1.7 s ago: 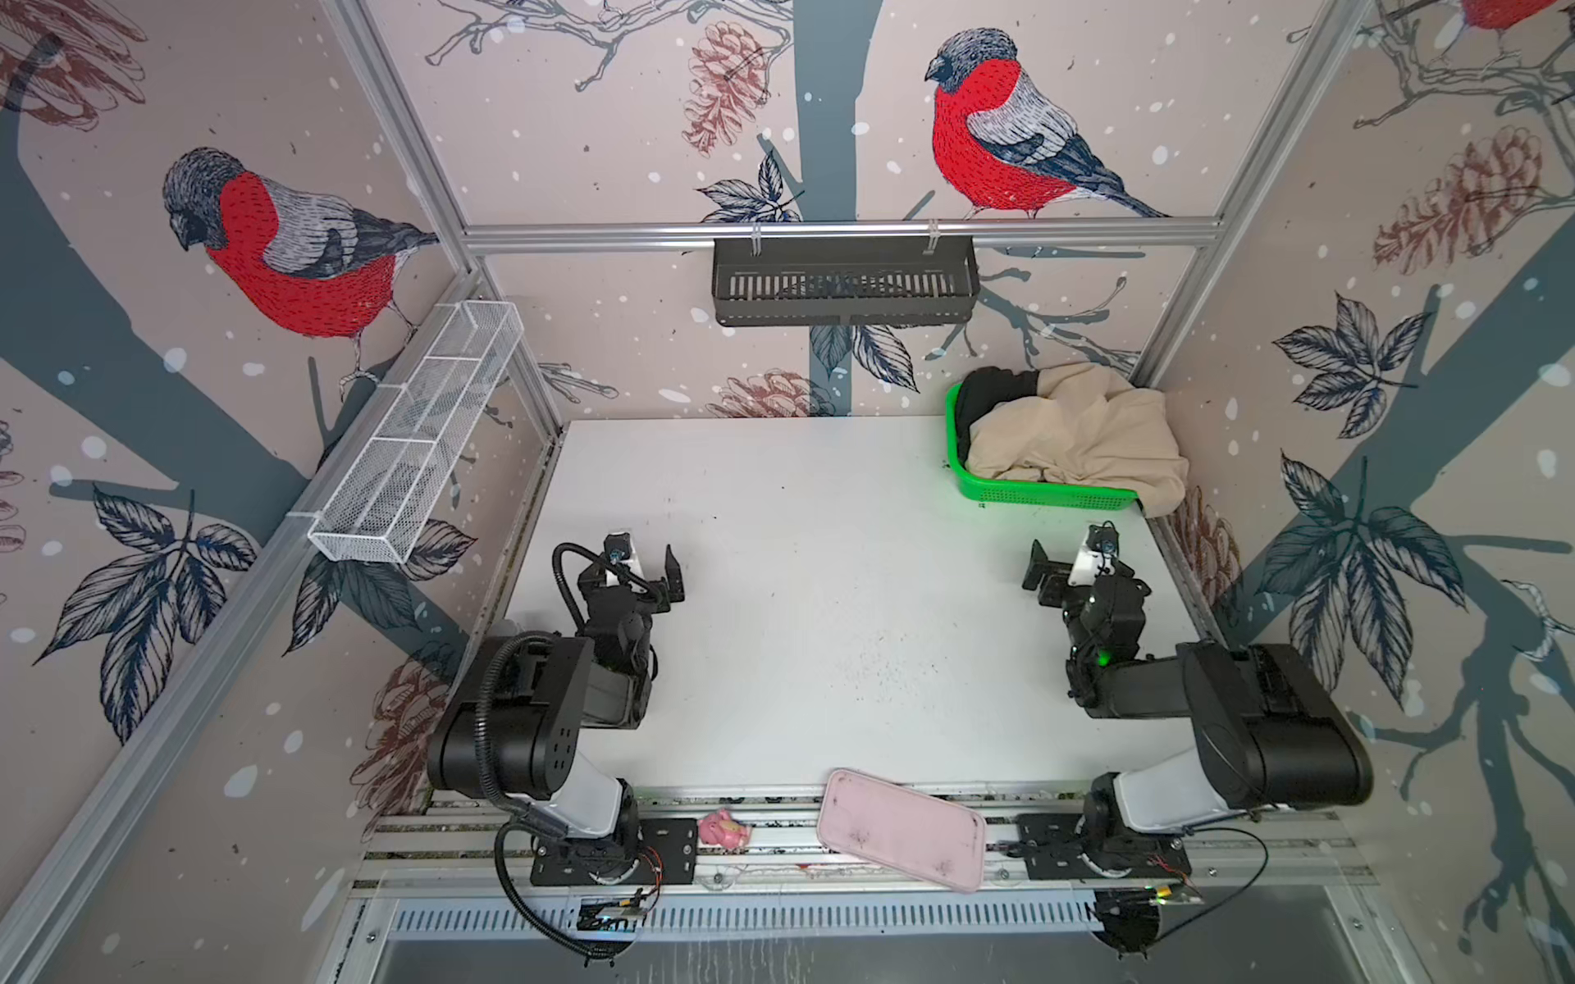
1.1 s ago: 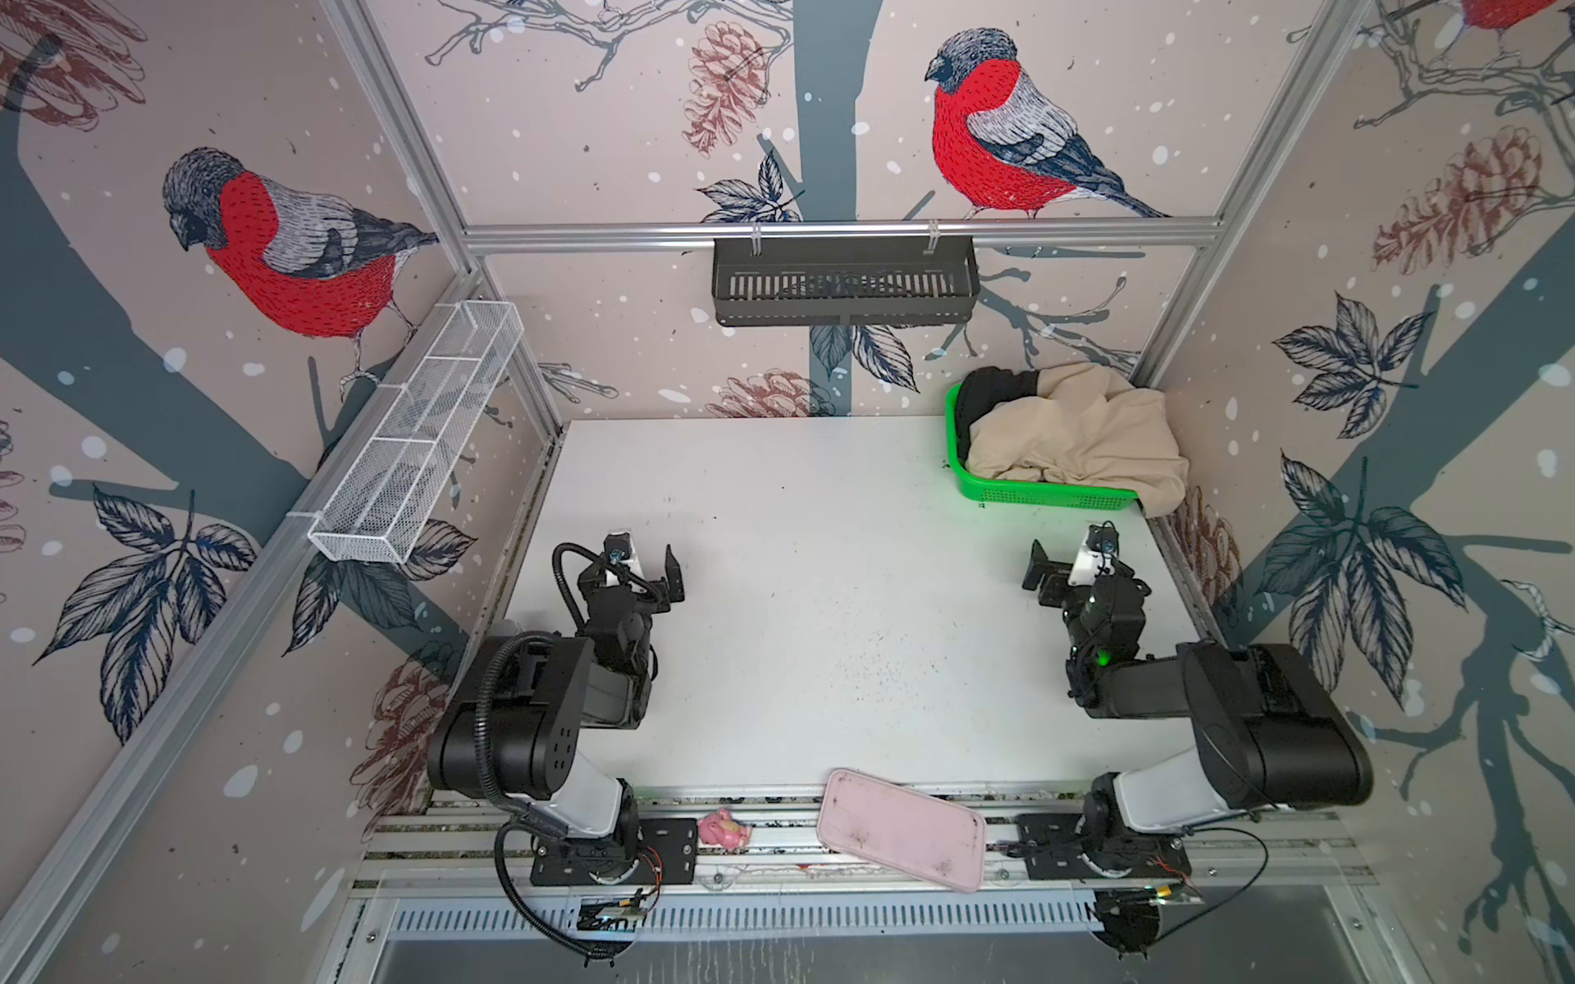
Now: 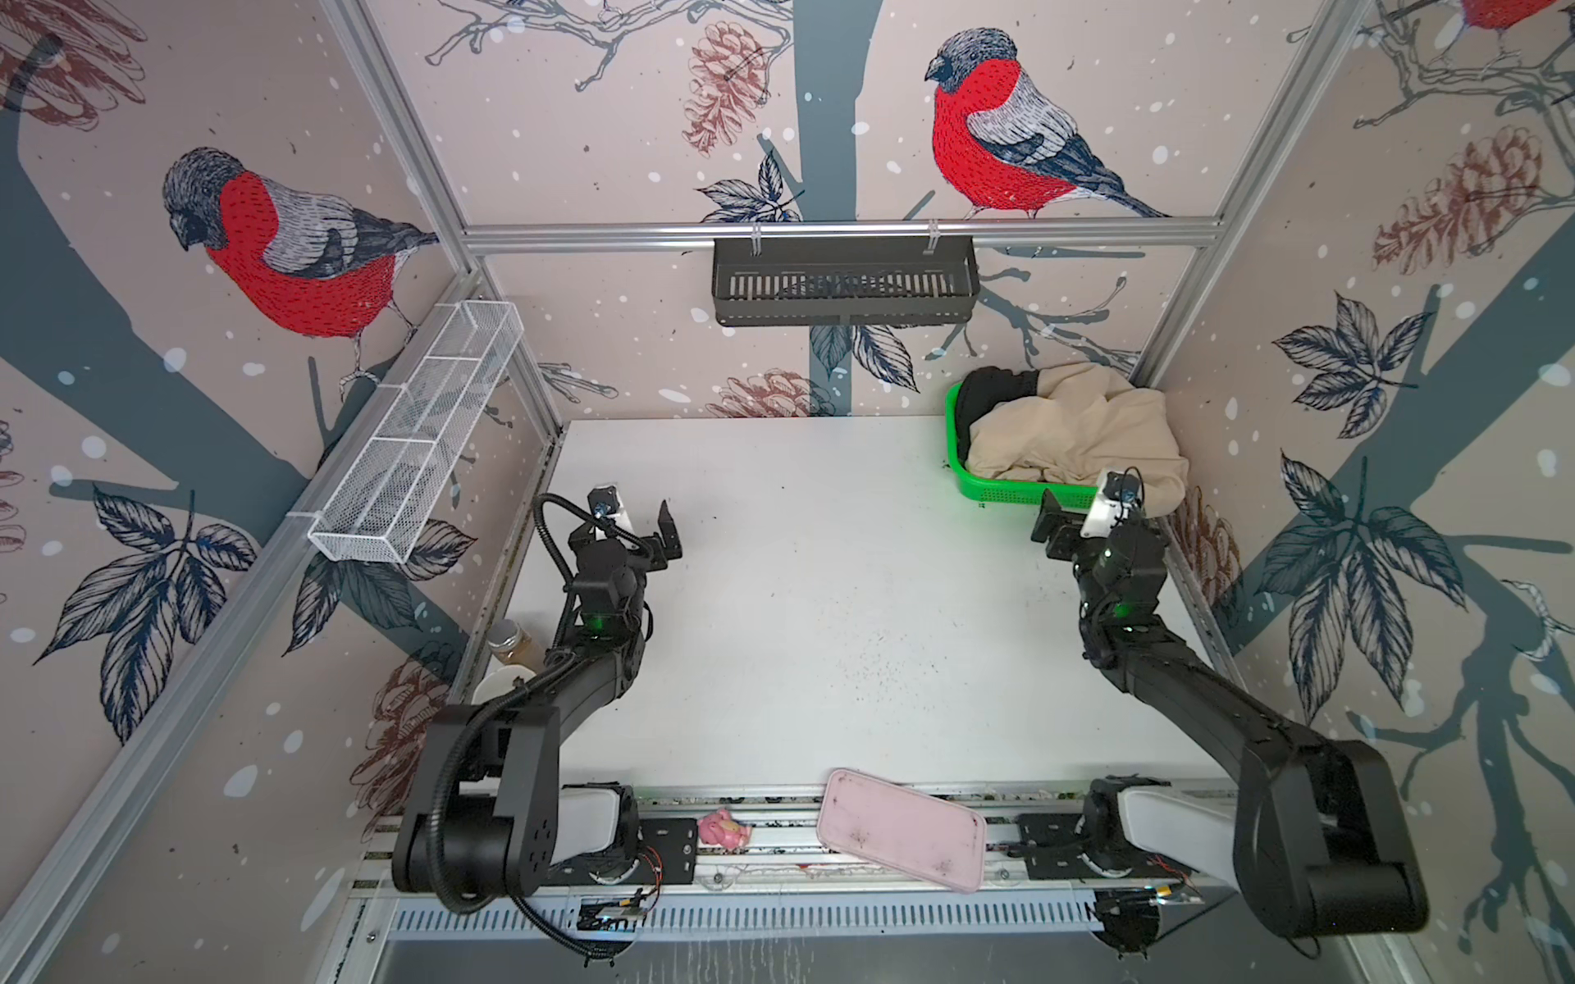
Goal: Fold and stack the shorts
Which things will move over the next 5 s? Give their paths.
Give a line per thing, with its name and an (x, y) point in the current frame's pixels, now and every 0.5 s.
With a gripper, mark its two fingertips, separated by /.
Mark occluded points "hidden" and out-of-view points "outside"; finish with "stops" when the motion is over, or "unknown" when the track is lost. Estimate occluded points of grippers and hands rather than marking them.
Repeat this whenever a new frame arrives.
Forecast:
beige shorts: (1078, 435) (1078, 435) (1067, 424) (1041, 396) (1014, 367) (913, 437) (857, 537) (858, 534) (859, 531) (858, 525) (855, 512)
left gripper: (615, 499)/(664, 499) (652, 498)/(708, 498) (676, 496)/(735, 496) (681, 494)/(739, 494) (686, 492)/(742, 492) (678, 498)/(736, 496) (681, 539)/(737, 534) (687, 554)/(737, 550) (687, 558)/(734, 553) (685, 559)/(732, 554) (715, 573)/(761, 573)
right gripper: (1046, 490)/(1095, 492) (1040, 436)/(1077, 435) (1039, 385)/(1065, 382) (1045, 337)/(1063, 333) (1052, 290)/(1061, 285) (912, 365)/(919, 359) (796, 473)/(811, 460) (831, 582)/(854, 558) (852, 651)/(877, 625) (846, 630)/(866, 614) (875, 578)/(884, 570)

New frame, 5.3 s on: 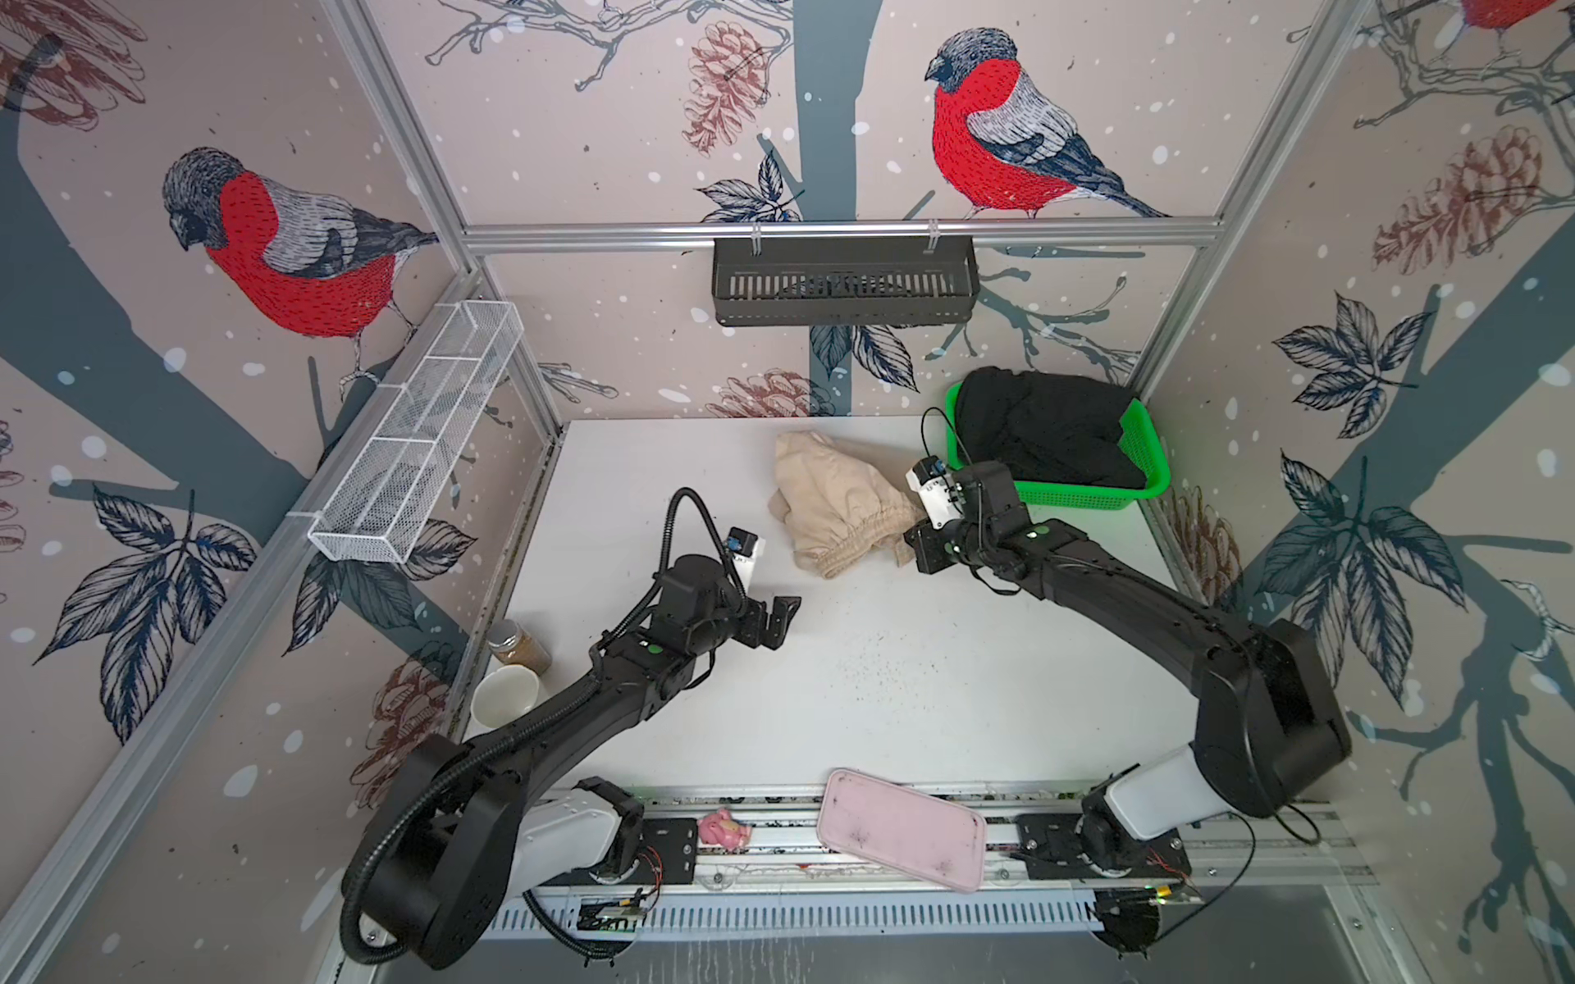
left gripper: (758, 590)/(802, 598) (809, 582)/(835, 604) (832, 570)/(856, 593) (847, 577)/(869, 605) (838, 550)/(854, 569) (842, 540)/(855, 555) (848, 533)/(859, 545) (842, 525)/(852, 534) (817, 516)/(827, 523) (776, 472)/(786, 478) (721, 430)/(731, 435)
right gripper: (903, 536)/(911, 529) (901, 544)/(909, 537) (901, 544)/(908, 539) (896, 539)/(904, 534) (898, 543)/(905, 538) (898, 570)/(913, 562) (898, 600)/(922, 589) (902, 605)/(928, 594) (910, 575)/(928, 567) (931, 503)/(941, 497) (947, 440)/(955, 435)

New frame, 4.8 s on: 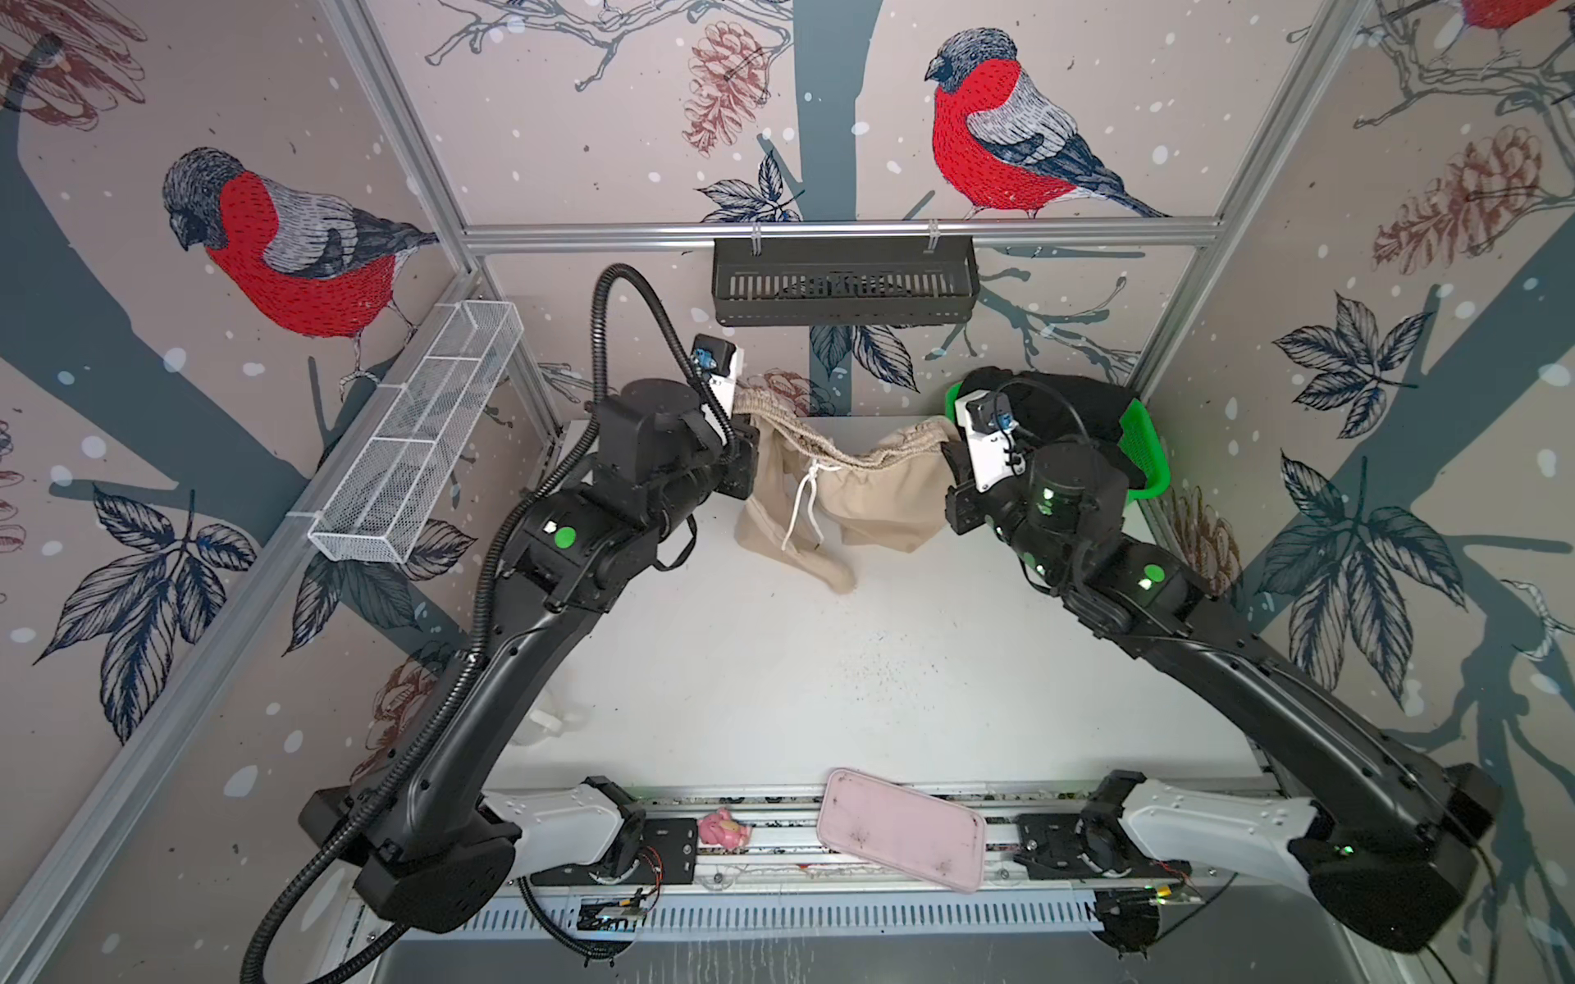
beige shorts: (842, 490) (813, 533) (797, 567) (805, 502) (805, 557) (775, 580) (754, 559) stops
left gripper: (748, 426)/(758, 430) (680, 436)/(690, 441) (687, 430)/(696, 435) (646, 424)/(656, 431) (660, 427)/(670, 434) (665, 422)/(675, 428) (661, 427)/(682, 426) (674, 453)/(705, 452) (692, 484)/(730, 484) (699, 504)/(741, 504) (701, 512)/(743, 512)
right gripper: (942, 445)/(950, 440) (953, 433)/(962, 426) (941, 429)/(951, 421) (979, 440)/(989, 432) (974, 441)/(983, 433) (901, 425)/(909, 417) (844, 429)/(867, 413) (895, 445)/(920, 428) (971, 463)/(992, 445) (1004, 477)/(1024, 460) (1007, 482)/(1024, 470)

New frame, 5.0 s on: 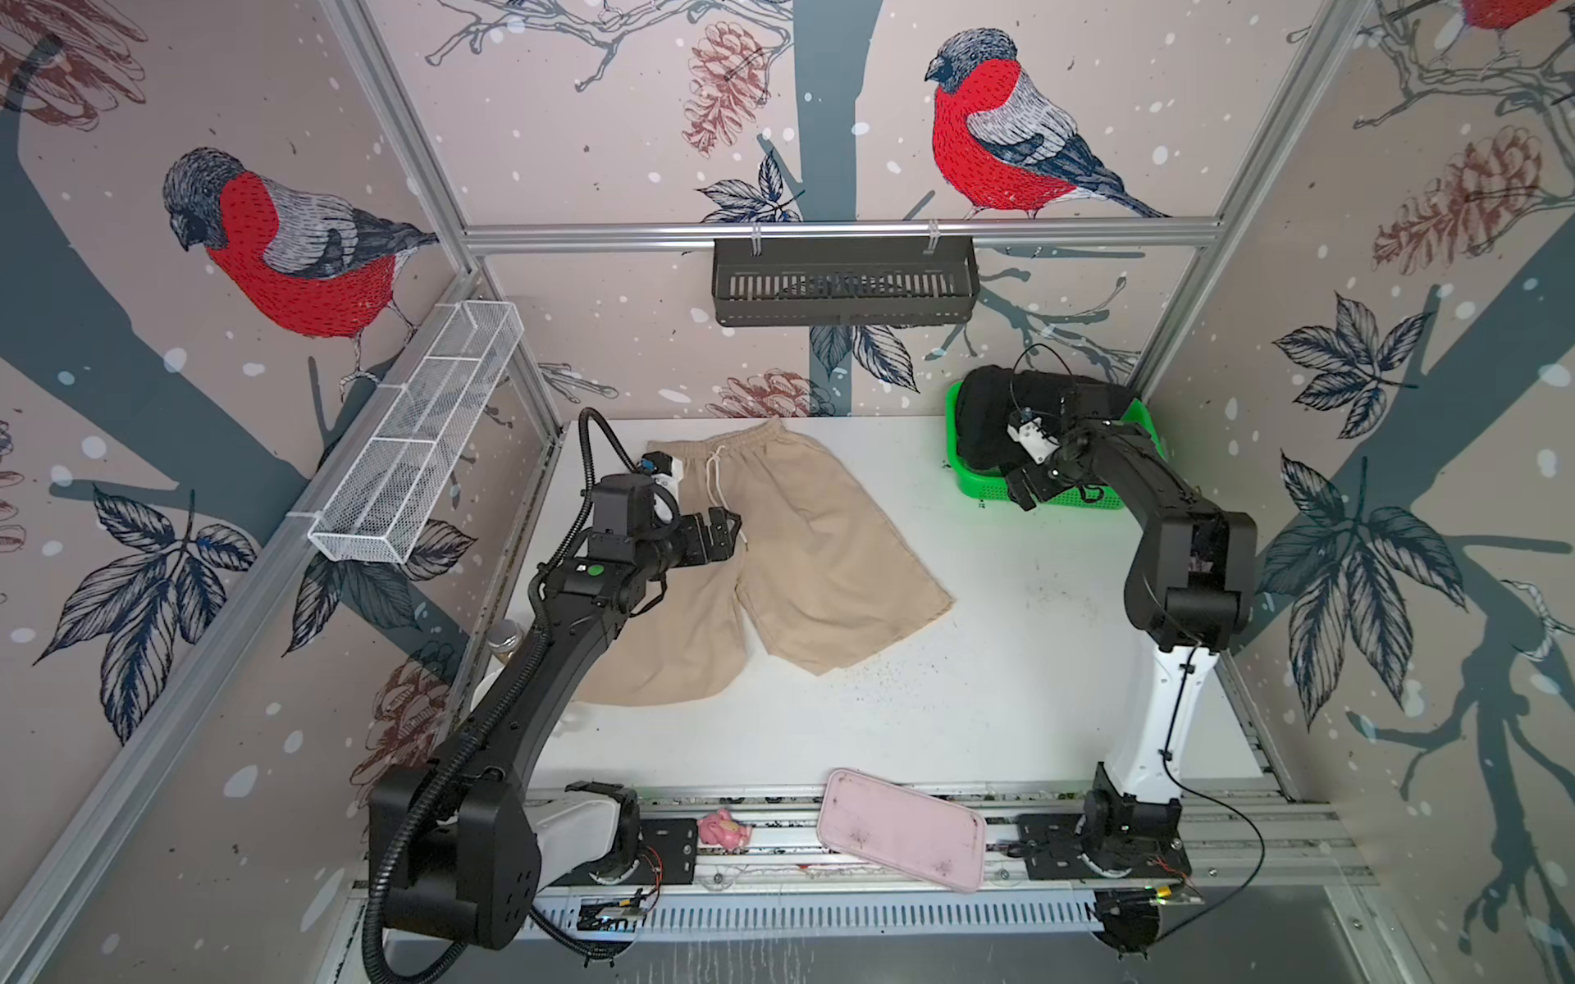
beige shorts: (746, 561) (746, 561) (746, 561) (746, 561) (746, 561) (746, 561) (748, 560) (761, 563) (780, 571) stops
green plastic basket: (1056, 445) (1054, 464) (1063, 485) (1091, 482) stops
black shorts: (1048, 428) (1054, 446) (1083, 478) (1112, 485) stops
left gripper: (701, 512)/(743, 512) (701, 518)/(743, 518) (711, 549)/(751, 551) (729, 587)/(763, 596) (741, 610)/(768, 622) (747, 625)/(765, 647) (747, 638)/(757, 658) (769, 640)/(777, 650) (801, 627)/(813, 635) (775, 601)/(798, 605) (748, 576)/(783, 576)
right gripper: (1007, 482)/(1024, 470) (994, 501)/(1005, 490) (970, 492)/(982, 483) (977, 454)/(993, 446) (960, 428)/(987, 421) (935, 531)/(959, 521) (923, 592)/(941, 582) (932, 563)/(942, 555) (925, 540)/(935, 532) (893, 586)/(903, 577) (861, 632)/(871, 622)

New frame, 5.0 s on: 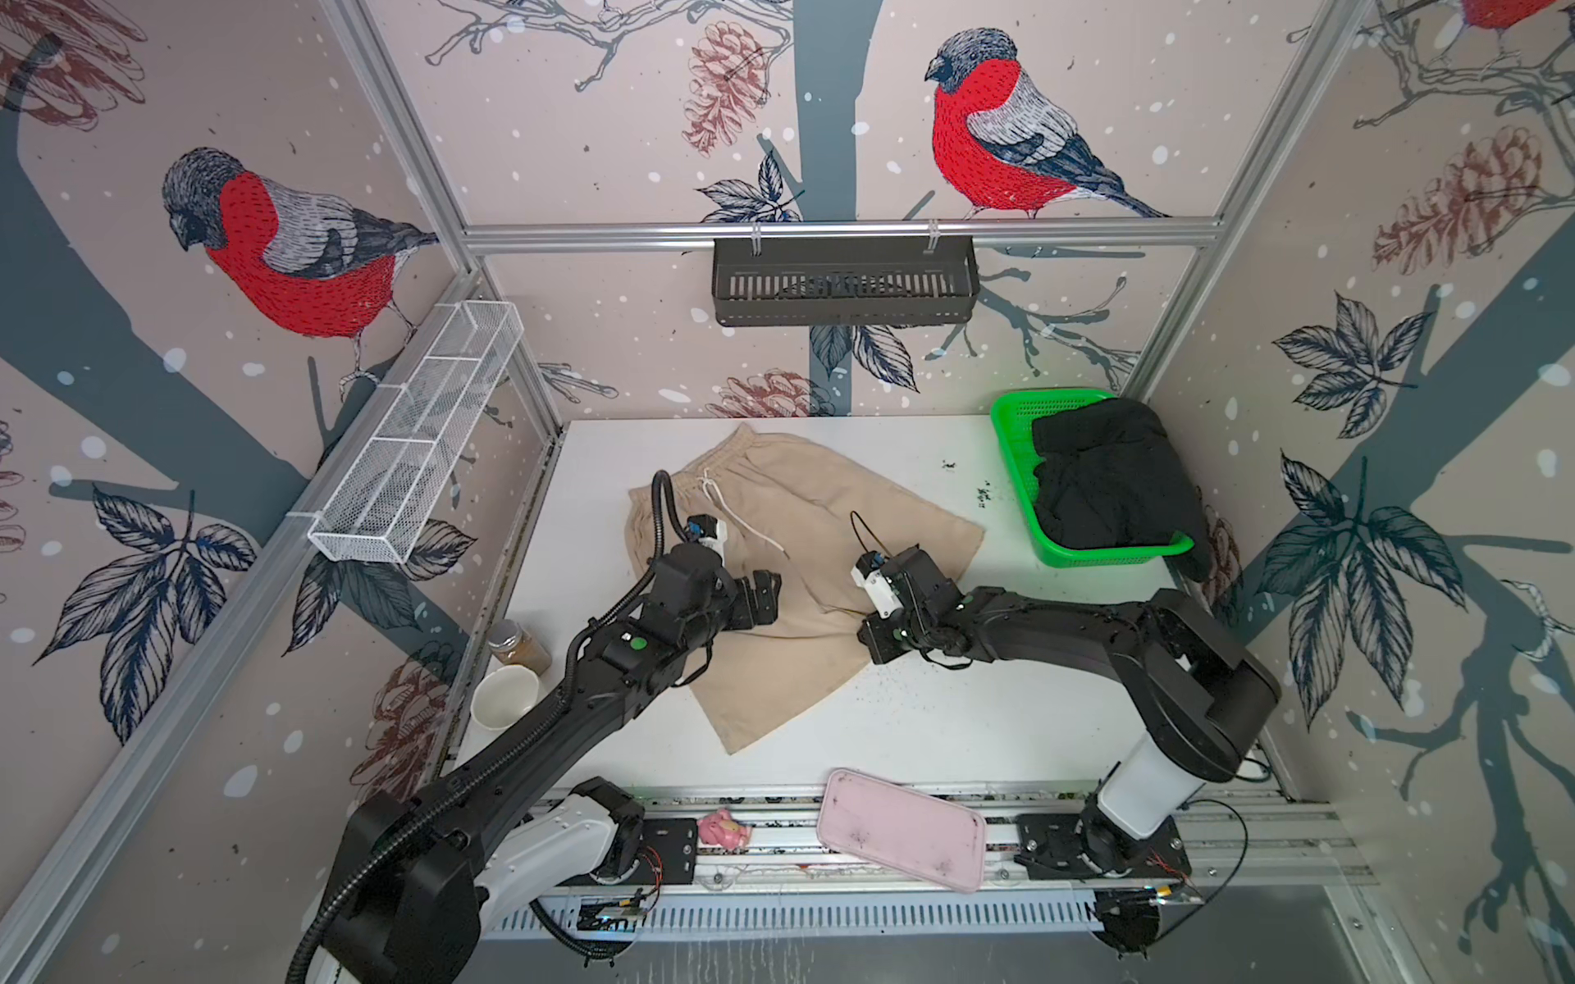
beige shorts: (790, 573) (800, 577) (804, 578) (799, 576) (794, 569) (793, 562) (807, 556) (807, 556) (809, 556) (815, 556) (818, 546)
left gripper: (748, 576)/(783, 576) (758, 496)/(785, 496) (780, 464)/(797, 474) (742, 460)/(753, 470) (719, 460)/(728, 470) (703, 467)/(713, 478) (685, 493)/(697, 510) (665, 492)/(685, 519) (651, 516)/(670, 545) (660, 551)/(679, 581) (655, 543)/(667, 560)
right gripper: (861, 632)/(871, 622) (890, 616)/(900, 606) (912, 636)/(929, 620) (910, 634)/(931, 617) (893, 619)/(909, 605) (888, 594)/(898, 585) (921, 575)/(932, 565) (894, 675)/(908, 658) (891, 699)/(900, 685) (911, 701)/(918, 691) (919, 688)/(926, 678)

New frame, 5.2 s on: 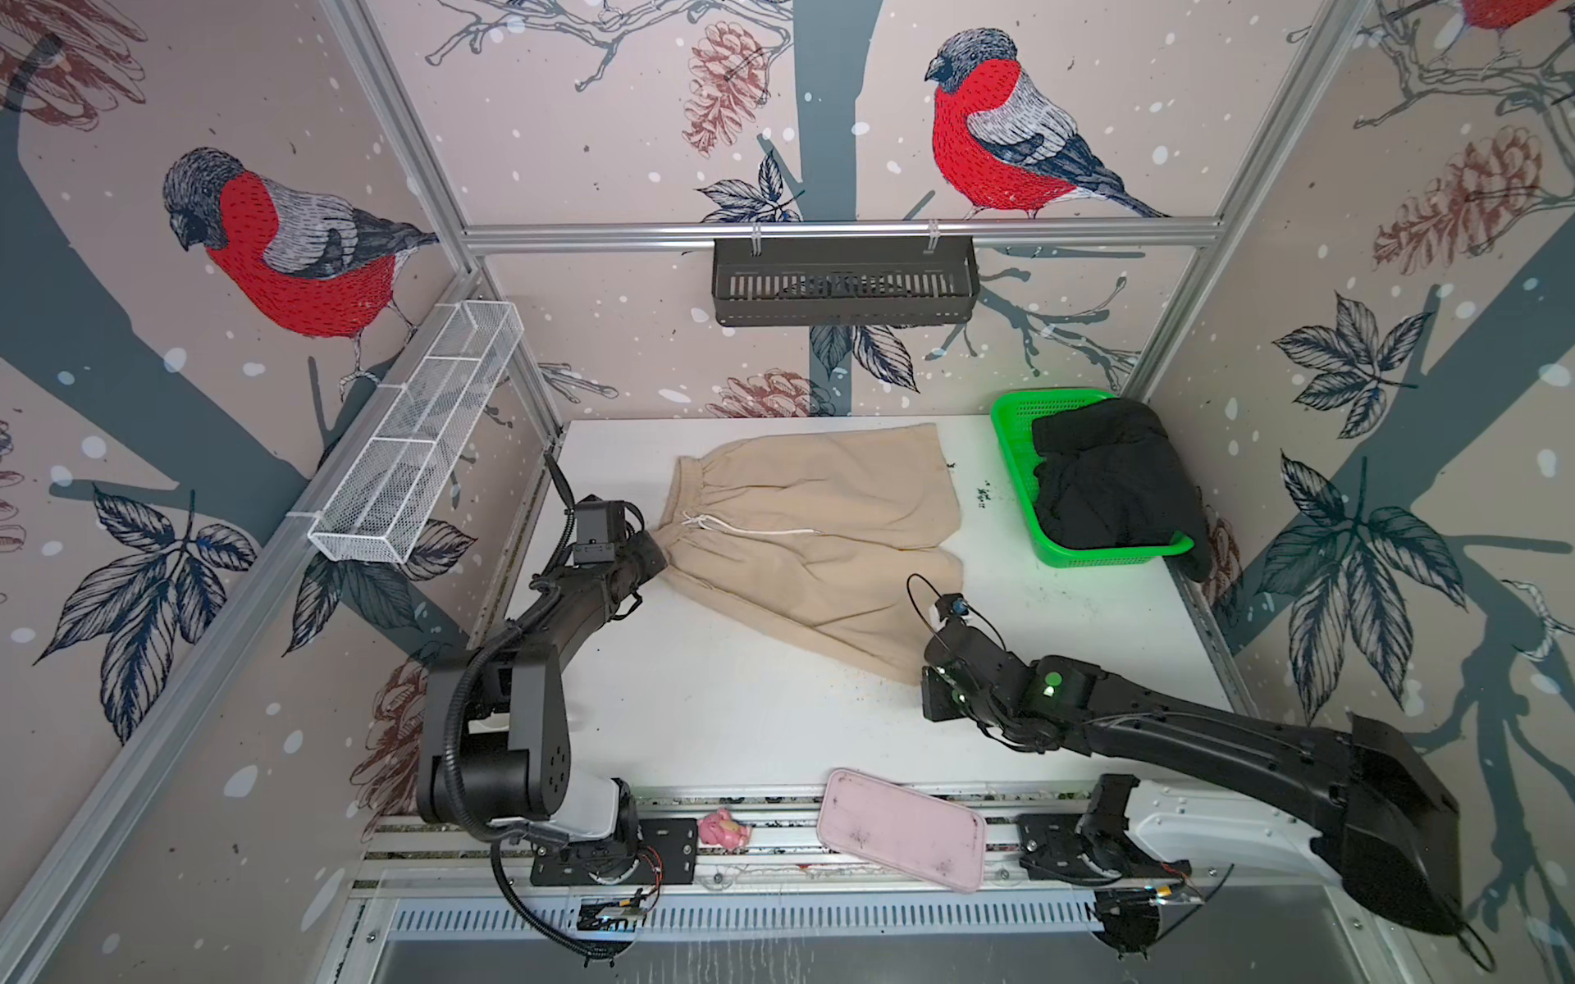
beige shorts: (819, 541) (810, 551) (797, 536) (797, 534) (795, 536) (791, 538) (788, 541) (787, 539) (787, 536) (782, 532) (768, 534)
left gripper: (652, 539)/(662, 551) (635, 534)/(642, 544) (633, 553)/(640, 563) (631, 548)/(638, 558) (631, 546)/(639, 556) (633, 545)/(640, 556) (635, 544)/(642, 556) (631, 534)/(640, 546) (628, 523)/(637, 536) (629, 513)/(637, 526) (615, 494)/(630, 522)
right gripper: (923, 681)/(930, 672) (930, 684)/(938, 676) (957, 568)/(965, 561) (952, 542)/(959, 535) (942, 519)/(949, 512) (929, 497)/(937, 490) (917, 475)/(924, 468) (918, 465)/(925, 458) (919, 457)/(926, 450) (898, 451)/(906, 443) (896, 467)/(908, 448)

